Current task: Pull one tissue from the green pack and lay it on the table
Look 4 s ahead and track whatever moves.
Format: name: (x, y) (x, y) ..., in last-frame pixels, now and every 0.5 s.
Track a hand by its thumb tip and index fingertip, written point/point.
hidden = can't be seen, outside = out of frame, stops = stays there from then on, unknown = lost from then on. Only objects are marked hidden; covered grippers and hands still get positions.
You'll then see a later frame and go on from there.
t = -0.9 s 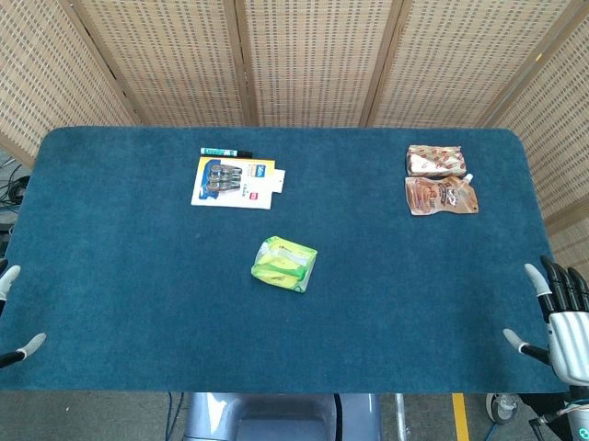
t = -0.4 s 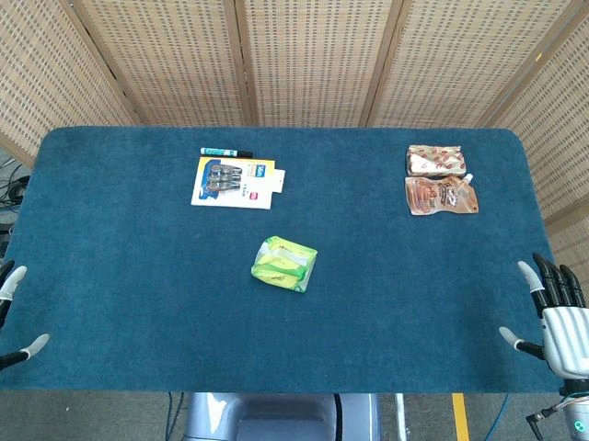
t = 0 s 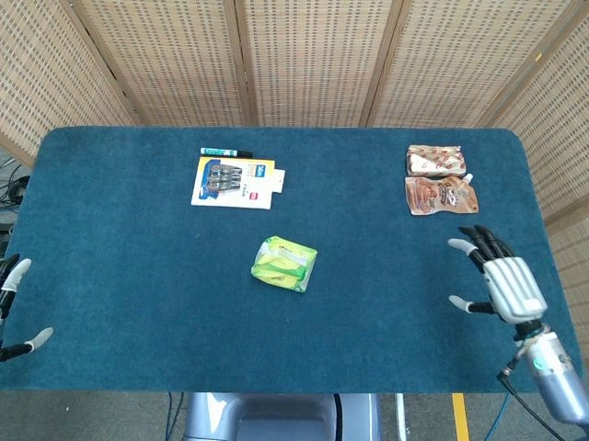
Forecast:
white tissue: hidden hidden hidden hidden hidden hidden (334, 217) (366, 232) (367, 224)
left robot hand: (52, 329)/(29, 260) (51, 323)/(29, 255) (50, 322)/(27, 252) (44, 320)/(19, 250) (40, 320)/(13, 249) (41, 322)/(15, 251) (45, 322)/(21, 252) (52, 322)/(29, 252) (52, 322)/(29, 252)
right robot hand: (450, 298)/(449, 242) (371, 263)/(366, 227) (308, 280)/(301, 243) (300, 273)/(294, 243) (304, 263)/(303, 249) (329, 233)/(330, 221) (361, 220)/(364, 209) (389, 241)/(394, 221) (400, 249)/(413, 191)

